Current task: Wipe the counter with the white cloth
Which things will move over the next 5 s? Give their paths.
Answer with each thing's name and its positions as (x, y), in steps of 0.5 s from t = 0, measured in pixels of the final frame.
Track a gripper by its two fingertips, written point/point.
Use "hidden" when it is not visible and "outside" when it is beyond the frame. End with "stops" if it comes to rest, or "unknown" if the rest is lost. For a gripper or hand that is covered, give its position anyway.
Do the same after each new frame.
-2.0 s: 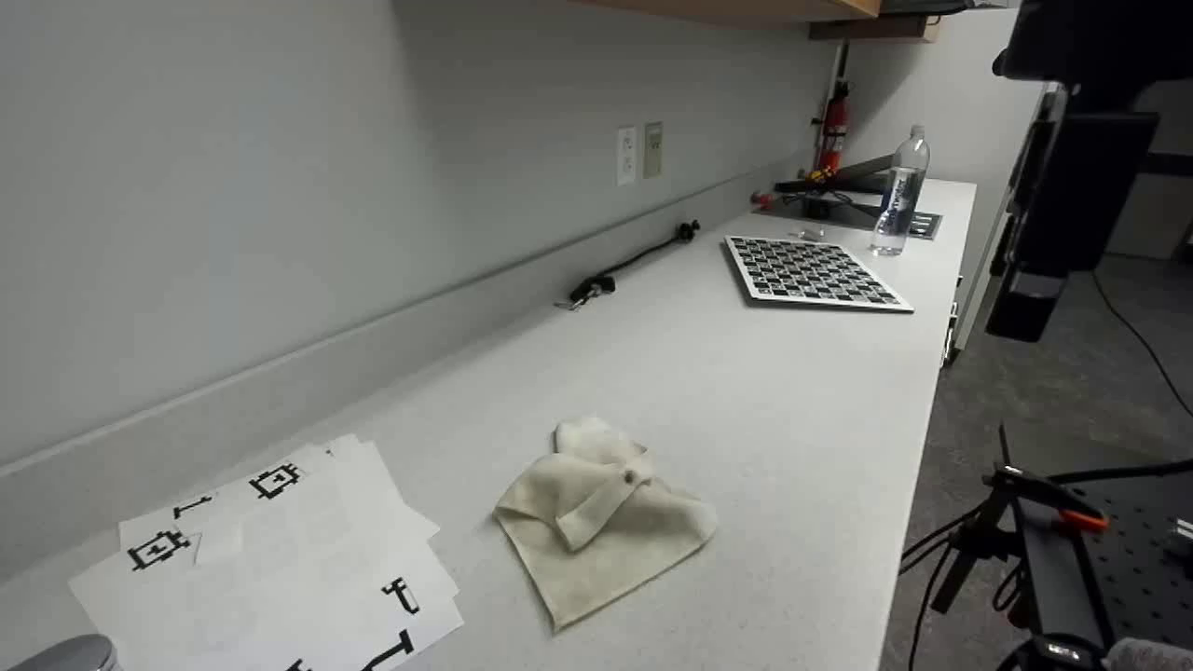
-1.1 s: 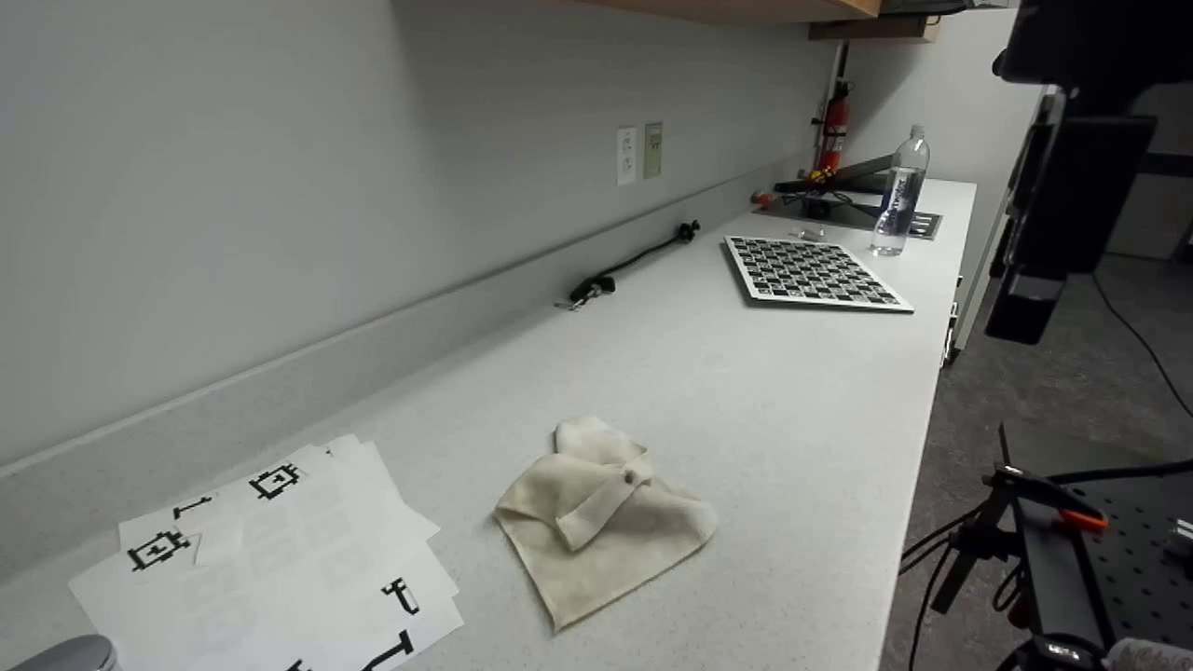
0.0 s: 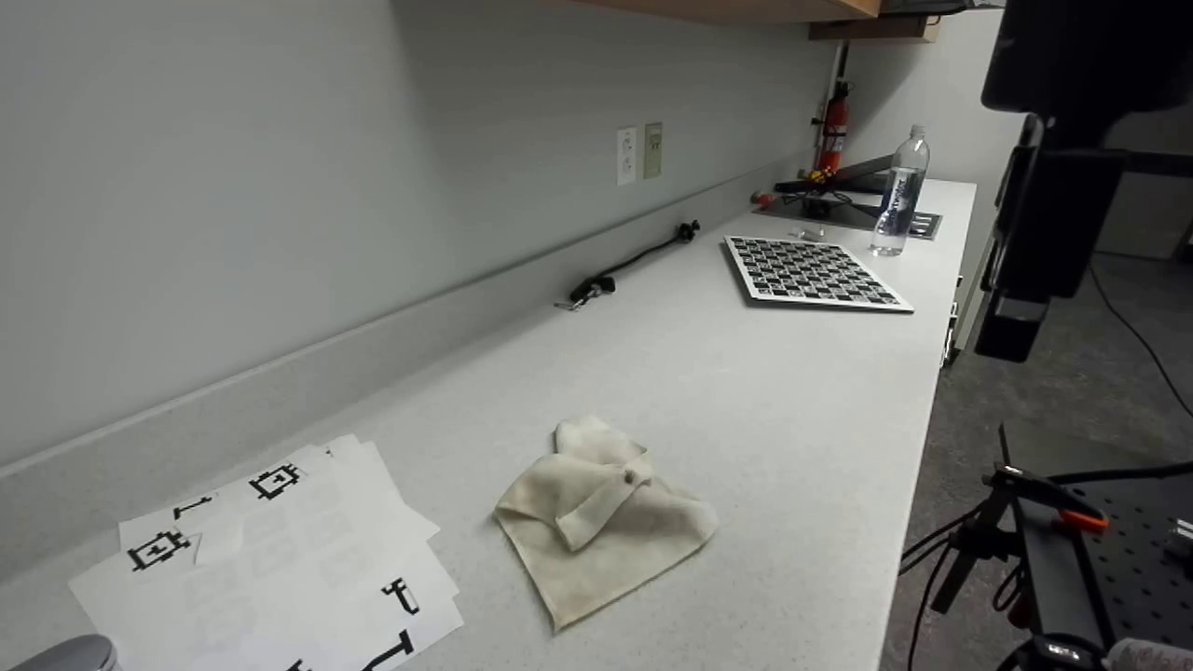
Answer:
white cloth: (602, 520) (602, 520) (602, 520) (602, 520) (602, 520) (602, 520) (602, 521) (599, 528) (596, 531) (591, 515) (589, 490)
gripper: (998, 288)/(995, 348) (917, 317)/(902, 378) (812, 343)/(788, 408) (714, 369)/(682, 432) (668, 395)/(632, 458) (668, 395)/(632, 458) (656, 412)/(619, 467) (641, 452)/(608, 512) (615, 467)/(581, 532) (595, 477)/(576, 510) (590, 468)/(585, 476)

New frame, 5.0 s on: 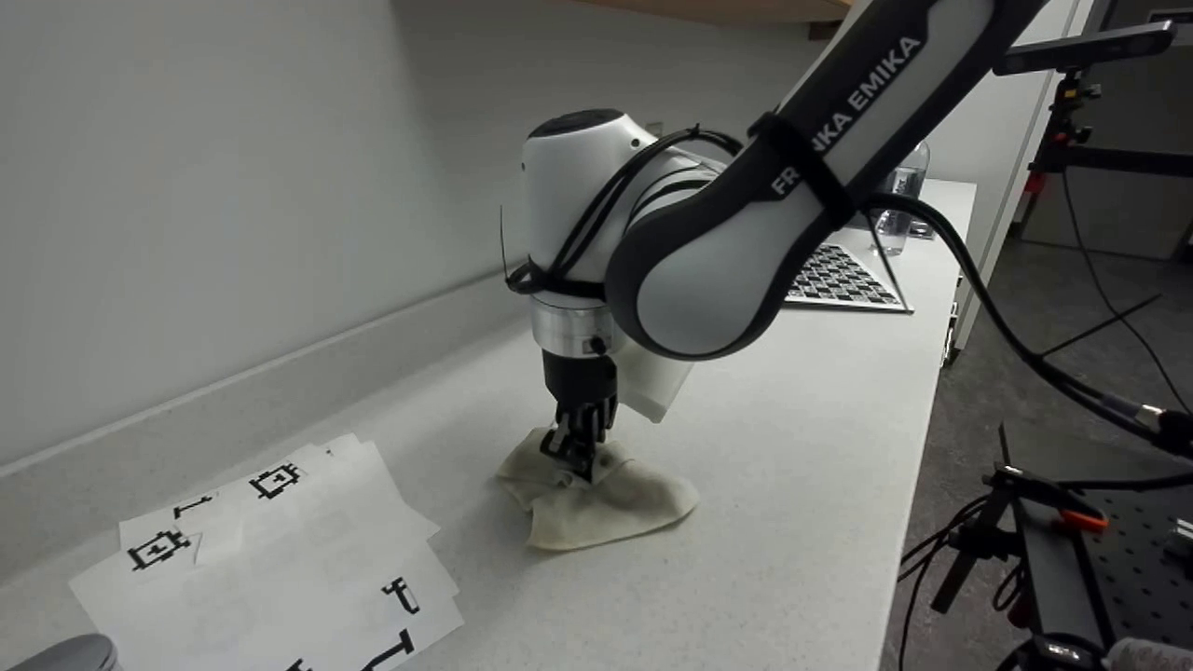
white cloth: (589, 490) (597, 477) (602, 468) (623, 428) (653, 408) (684, 391) (696, 386) (699, 383) (707, 369) (725, 358) (720, 363)
gripper: (590, 468)/(585, 476) (598, 448)/(593, 455) (599, 448)/(594, 455) (624, 413)/(619, 419) (663, 385)/(658, 390) (689, 377)/(683, 381) (702, 374)/(696, 377) (703, 373)/(696, 376) (715, 360)/(709, 363) (735, 349)/(728, 351) (731, 351)/(724, 354)

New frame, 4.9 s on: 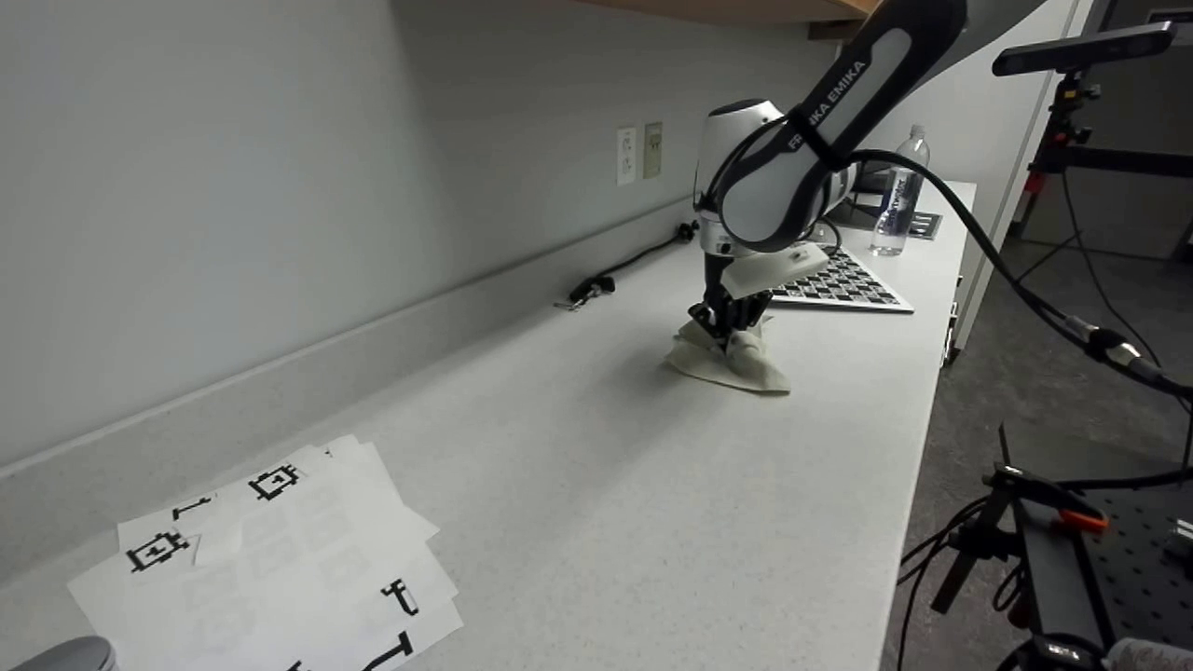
white cloth: (725, 360) (687, 384) (674, 391) (703, 364) (727, 351) (710, 362) (688, 380) (698, 373) (734, 350) (729, 356) (699, 378)
gripper: (734, 350)/(728, 352) (691, 373)/(684, 376) (677, 383)/(670, 386) (712, 356)/(706, 358) (741, 342)/(734, 344) (714, 354)/(707, 357) (691, 371)/(685, 374) (704, 365)/(698, 367) (744, 345)/(737, 347) (735, 349)/(728, 351) (697, 372)/(691, 376)

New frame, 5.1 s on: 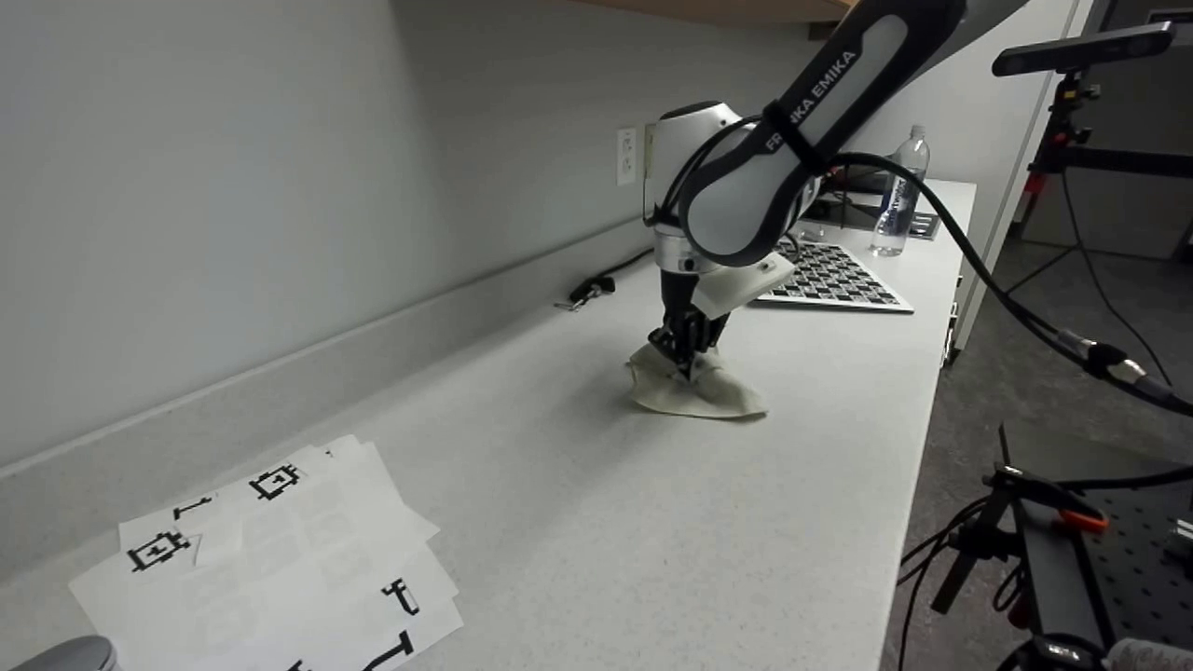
white cloth: (692, 384) (707, 371) (748, 345) (730, 353) (684, 388) (683, 416) (693, 419) (707, 417) (721, 414) stops
gripper: (695, 374)/(689, 378) (713, 361)/(707, 364) (757, 338)/(751, 340) (737, 345)/(731, 347) (687, 377)/(681, 380) (682, 402)/(676, 406) (701, 416)/(697, 421) (726, 397)/(713, 420) (744, 366)/(718, 402) (755, 338)/(728, 371) (774, 326)/(748, 358)

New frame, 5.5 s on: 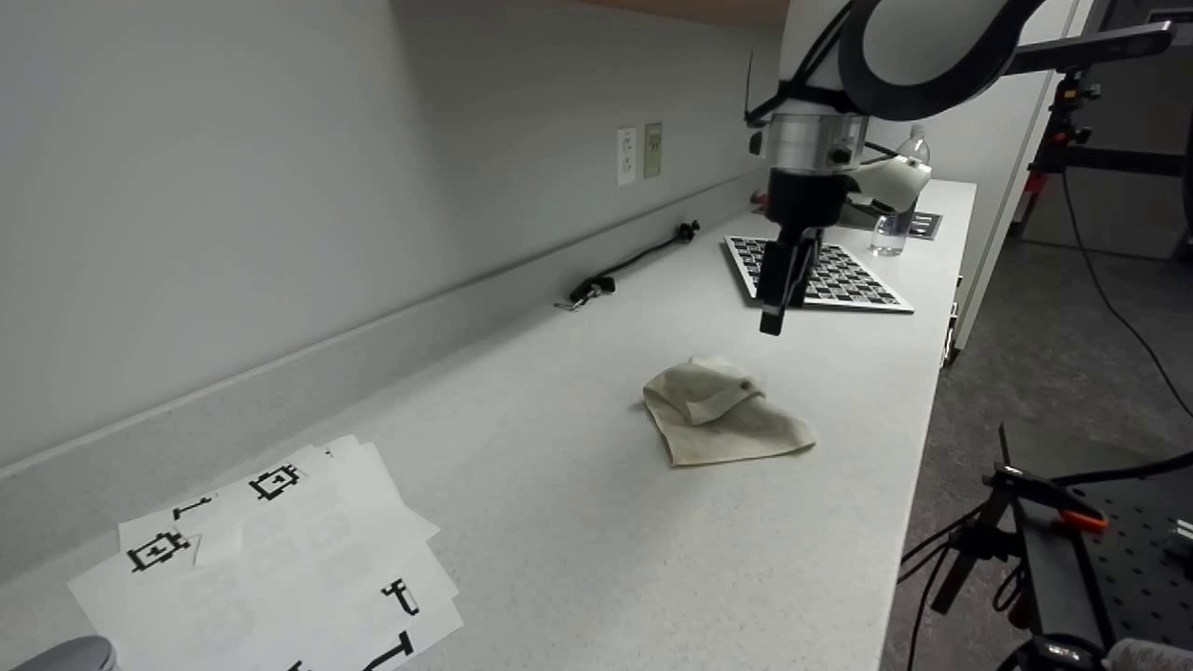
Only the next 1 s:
gripper: (793, 305)/(772, 331) (778, 284)/(760, 307) (777, 284)/(760, 307)

